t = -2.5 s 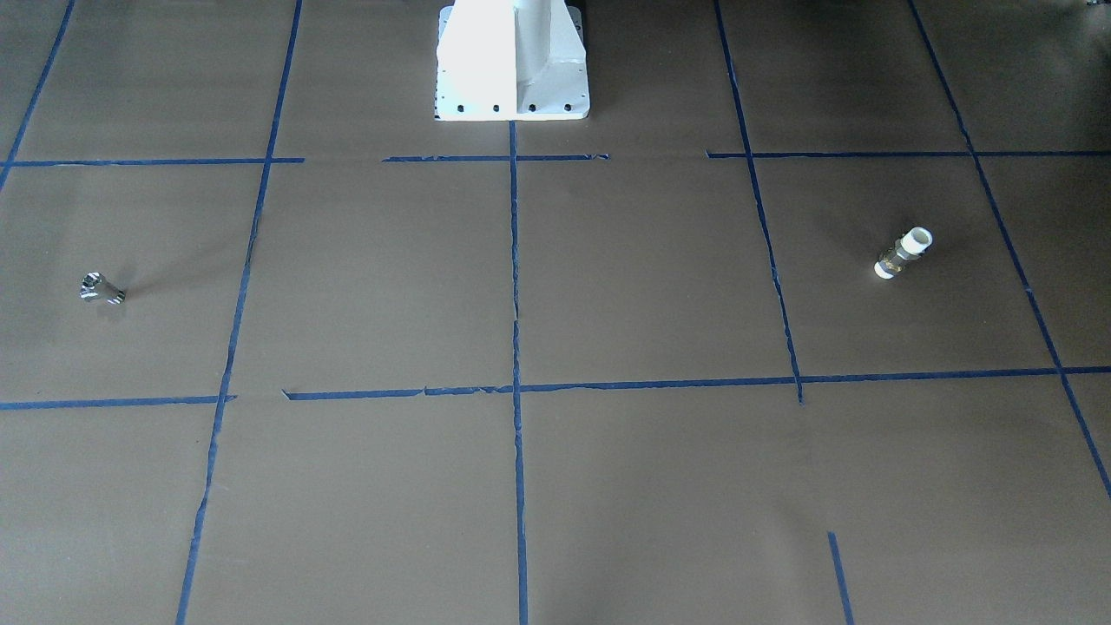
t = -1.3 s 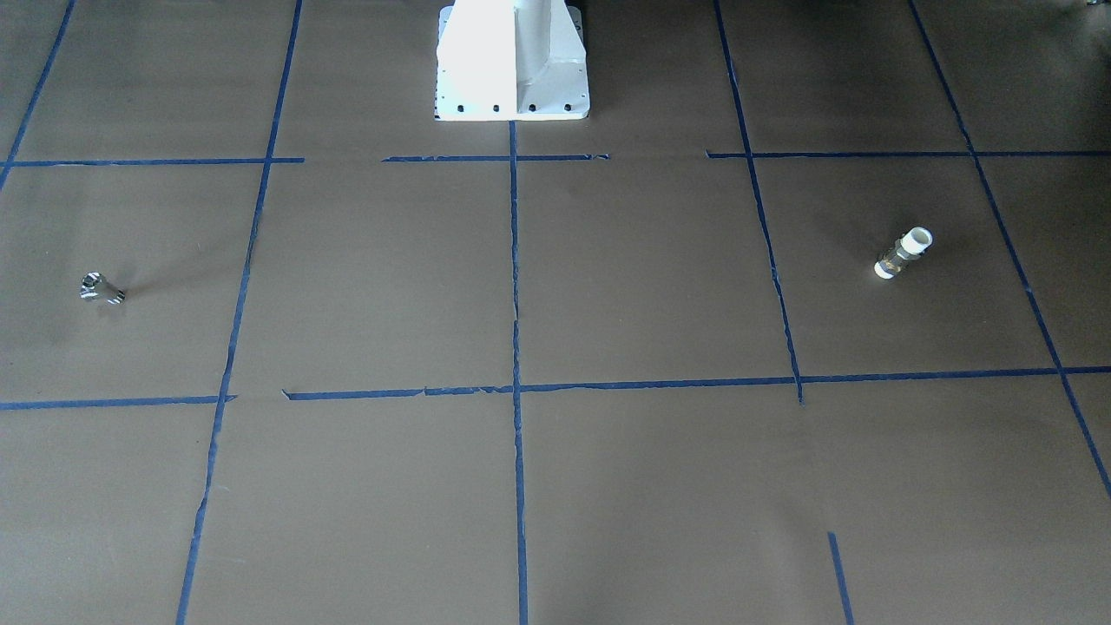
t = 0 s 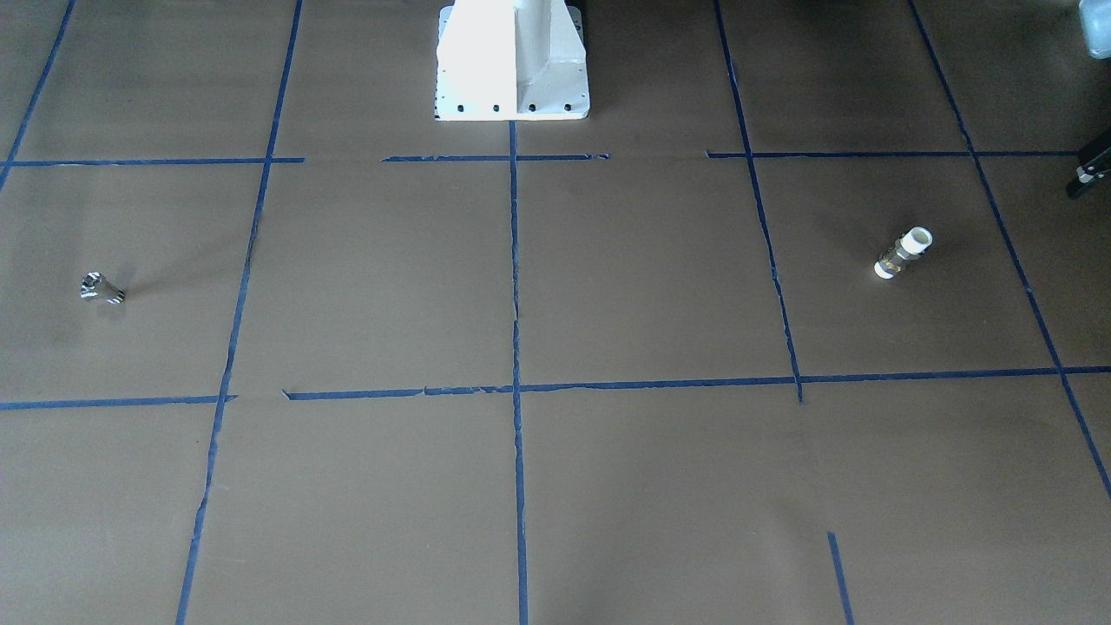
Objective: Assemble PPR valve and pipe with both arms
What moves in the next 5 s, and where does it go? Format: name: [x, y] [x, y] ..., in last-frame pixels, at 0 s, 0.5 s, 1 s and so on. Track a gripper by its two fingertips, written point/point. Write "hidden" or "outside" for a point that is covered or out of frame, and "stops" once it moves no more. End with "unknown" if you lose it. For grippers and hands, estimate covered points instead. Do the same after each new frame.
white and brass PPR valve: [903, 254] [903, 254] [903, 254] [903, 254] [903, 254] [903, 254] [903, 254] [894, 252] [866, 246] [837, 240] [683, 237]
robot's left gripper: [1075, 225]/[1012, 214] [987, 247]/[927, 241] [957, 252]/[897, 248] [954, 248]/[895, 244] [945, 242]/[888, 238] [942, 241]/[884, 236] [943, 242]/[886, 237] [924, 245]/[898, 243] [921, 240]/[899, 238] [867, 229]/[844, 230] [695, 213]/[670, 216]

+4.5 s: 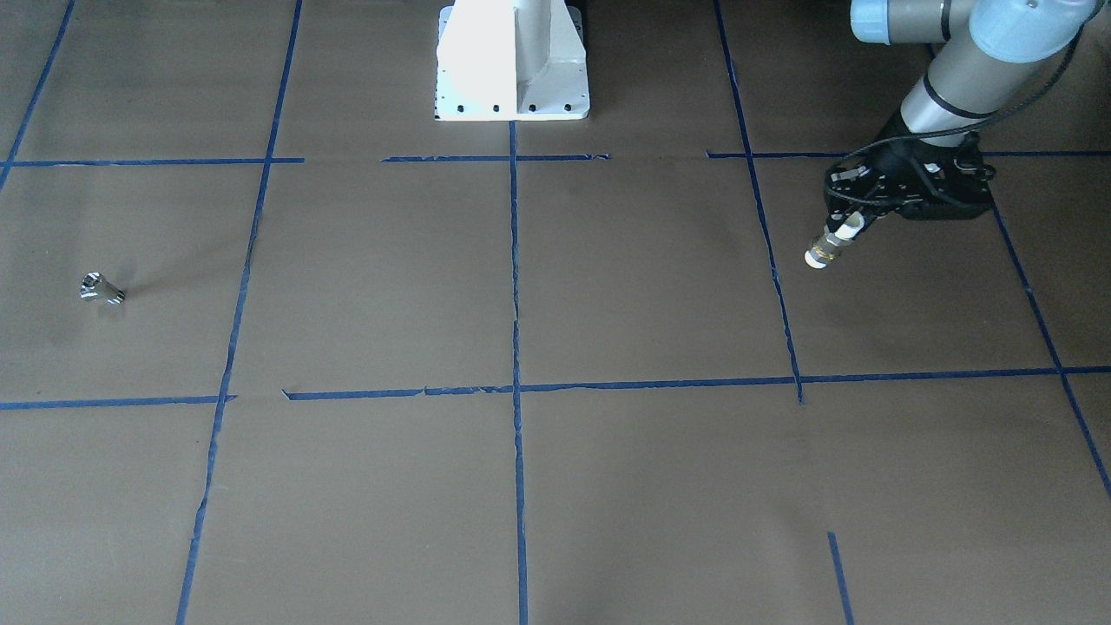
white and brass PPR valve: [835, 240] [673, 237] [589, 243] [546, 253] [516, 260] stops
robot's left gripper: [859, 228]/[836, 229] [685, 214]/[660, 217] [554, 241]/[530, 245] [528, 256]/[505, 261] [524, 255]/[501, 258] [525, 255]/[502, 259] [538, 252]/[491, 259] [563, 238]/[501, 245] [691, 230]/[625, 227] [904, 248]/[832, 238] outside/[1056, 198]

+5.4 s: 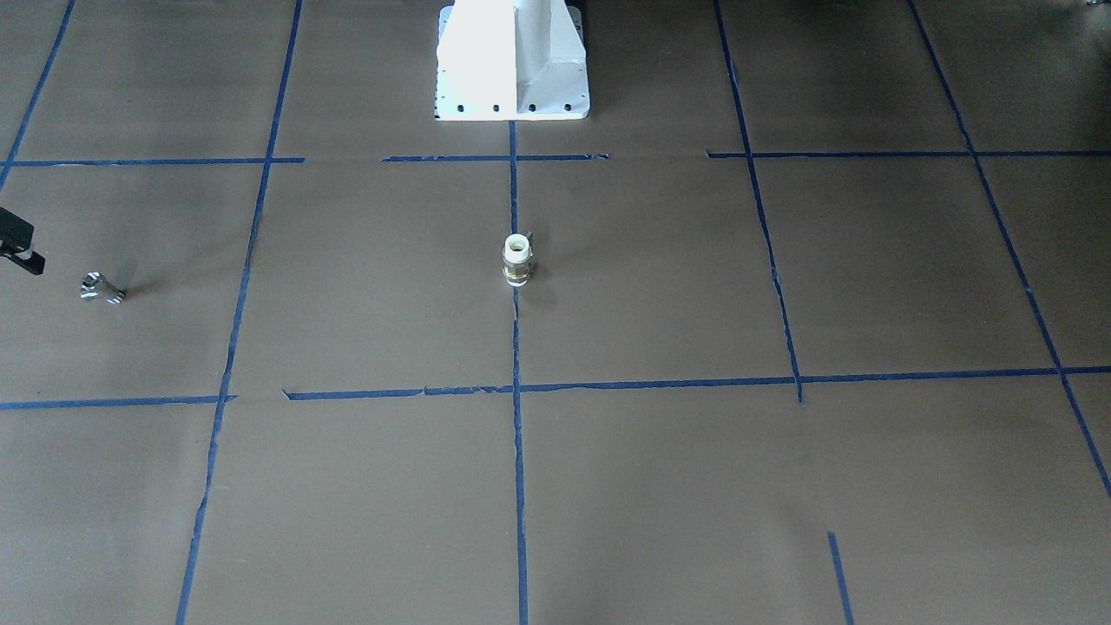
chrome pipe fitting: [101, 288] [101, 288] [101, 288] [101, 288] [101, 288] [101, 288] [108, 284] [159, 271] [274, 260] [390, 249] [478, 241]
robot's right gripper: [39, 267]/outside [104, 263]/[32, 276] [133, 265]/[65, 277] [127, 271]/[61, 285] [121, 274]/[62, 288] [109, 281]/[79, 287] [110, 279]/[90, 284] [154, 258]/[132, 263] [290, 228]/[268, 230] [413, 213]/[392, 214] [503, 232]/[482, 230]

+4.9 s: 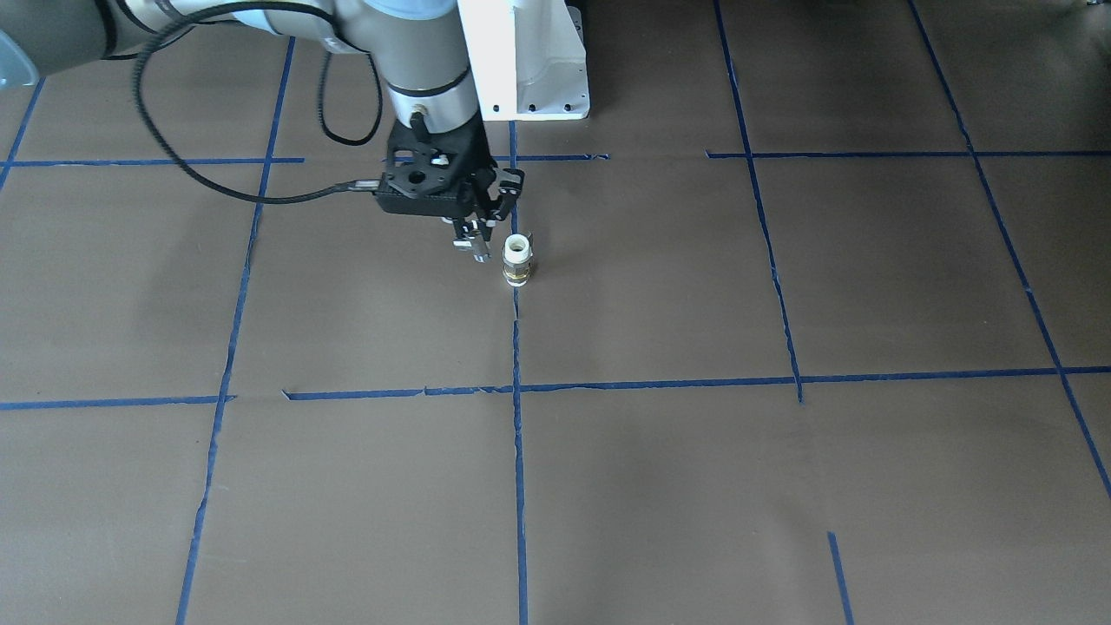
chrome pipe fitting: [474, 241] [490, 239] [506, 237] [517, 235] stops
robot's right gripper: [479, 227]/[458, 227] [534, 232]/[514, 229] [526, 226]/[507, 223] [525, 222]/[506, 219] [522, 220]/[503, 216] [521, 220]/[502, 216] [521, 219]/[503, 215] [519, 221]/[501, 216] [519, 222]/[498, 217] [541, 221]/[479, 207] [521, 236]/[455, 224]

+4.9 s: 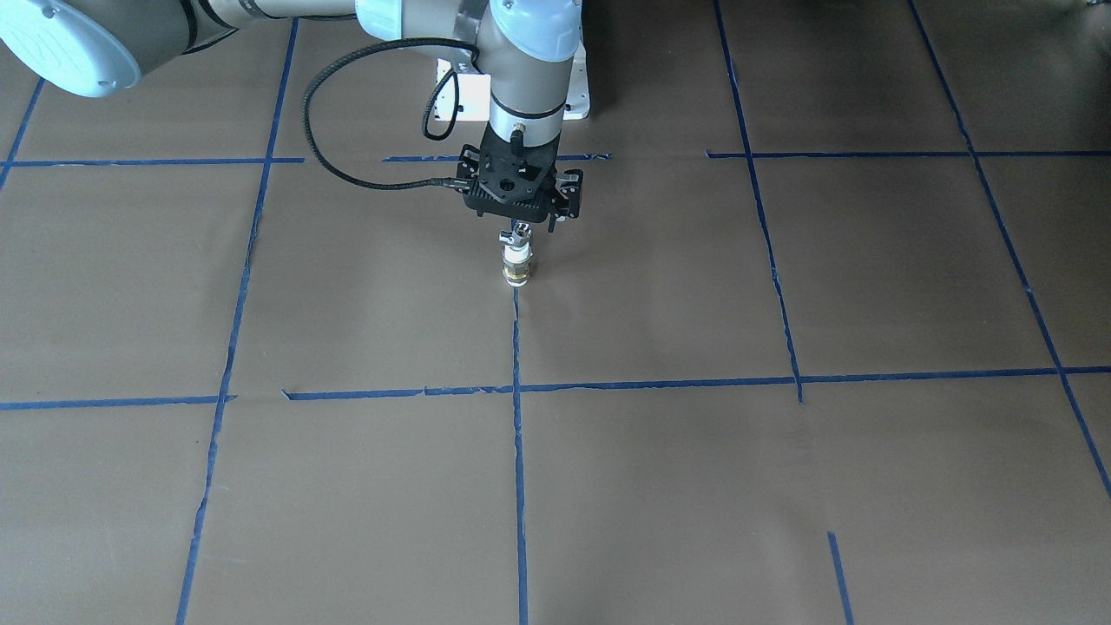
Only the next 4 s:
robot's right gripper: [536, 225]/[471, 212] [425, 281]/[351, 275] [206, 288]/[122, 299] outside outside outside outside outside outside

